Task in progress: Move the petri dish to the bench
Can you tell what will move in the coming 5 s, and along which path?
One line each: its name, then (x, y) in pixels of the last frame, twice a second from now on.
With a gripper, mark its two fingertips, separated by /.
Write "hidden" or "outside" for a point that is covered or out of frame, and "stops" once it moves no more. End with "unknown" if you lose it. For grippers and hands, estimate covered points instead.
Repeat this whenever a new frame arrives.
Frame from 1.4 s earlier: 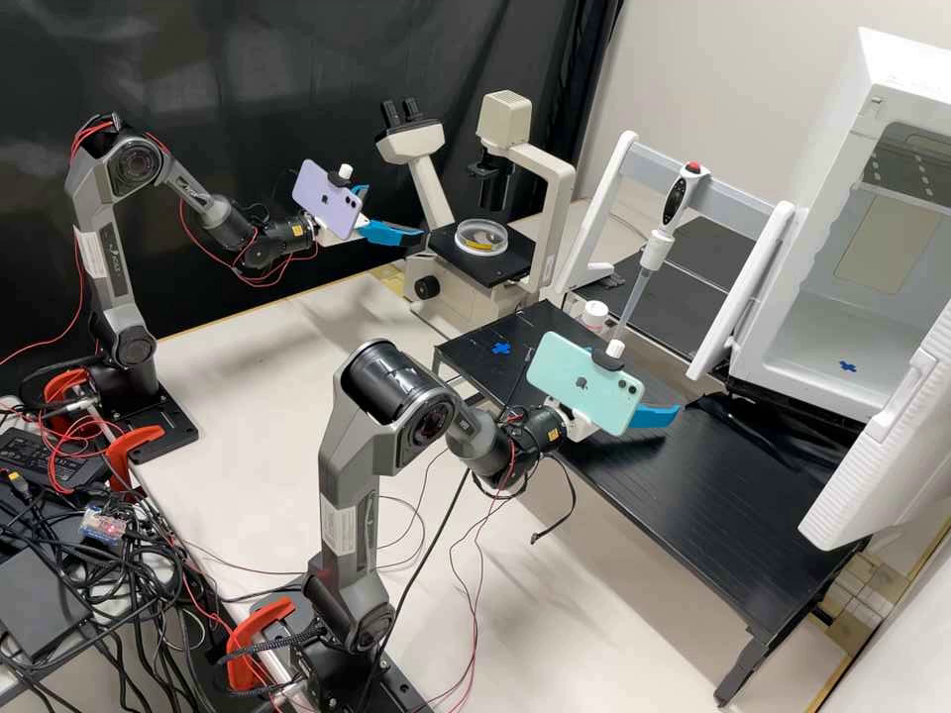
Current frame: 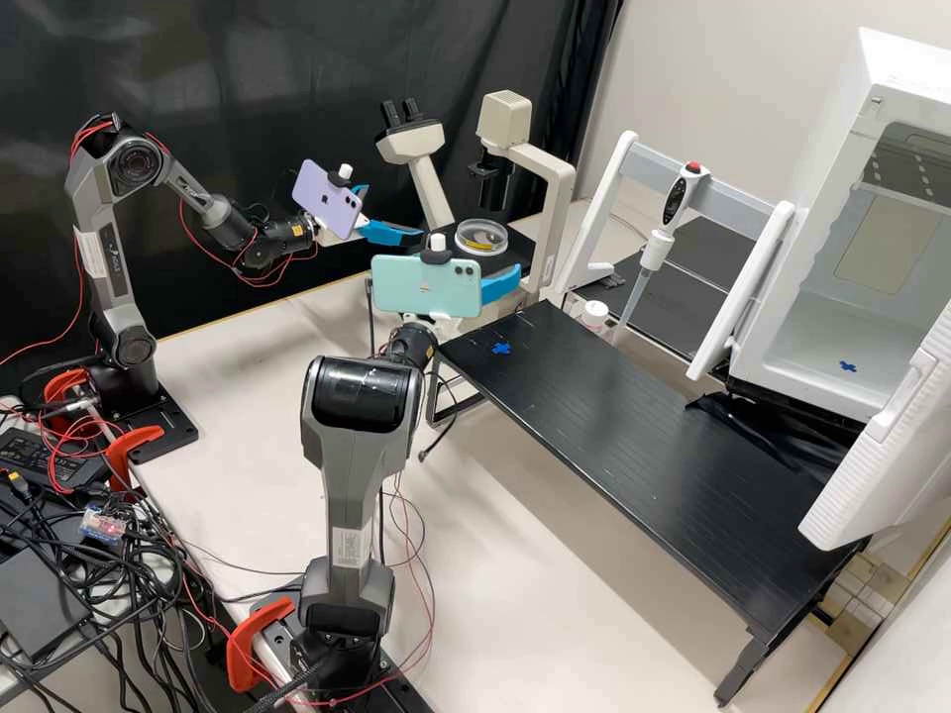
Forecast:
clear petri dish: (481, 236) (481, 236) (481, 236) (481, 236) (483, 236) (486, 237) (489, 238) (488, 244) (468, 257) (489, 293) (502, 327)
robot's right gripper: (519, 273)/(418, 257) (496, 234)/(400, 224) (520, 234)/(432, 217) (503, 234)/(460, 227) (504, 250)/(463, 241) (505, 261)/(465, 251) (505, 268)/(465, 257) (504, 270)/(463, 259) (483, 264)/(437, 255) (506, 299)/(458, 286) (539, 355)/(448, 326)

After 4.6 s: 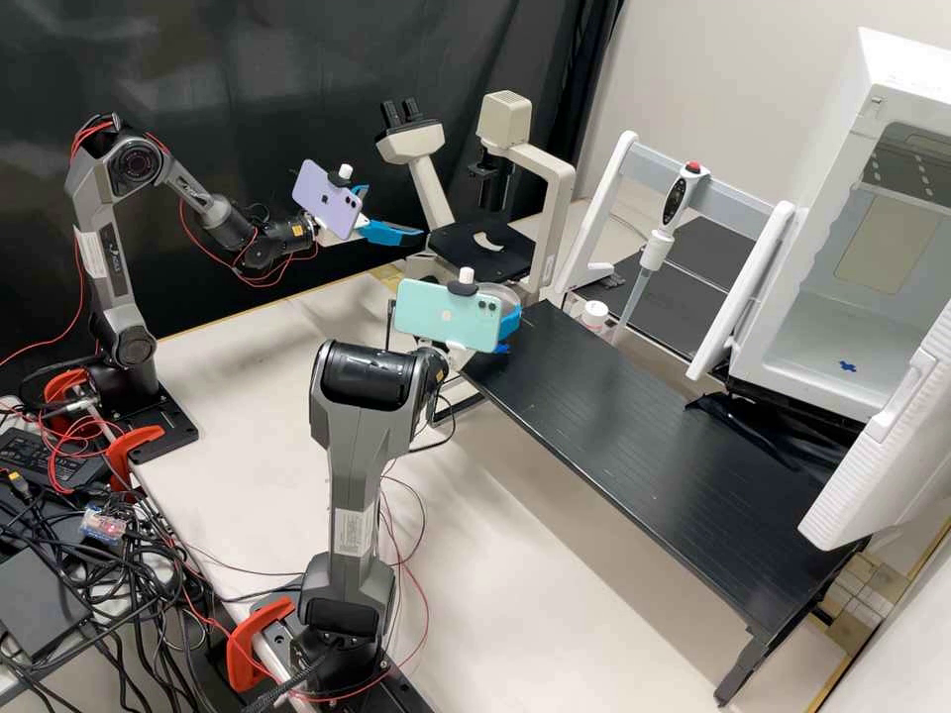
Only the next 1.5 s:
clear petri dish: (495, 302) (504, 333) stops
robot's right gripper: (512, 312)/(464, 299) (542, 357)/(446, 326) (542, 361)/(446, 331) (546, 337)/(437, 298)

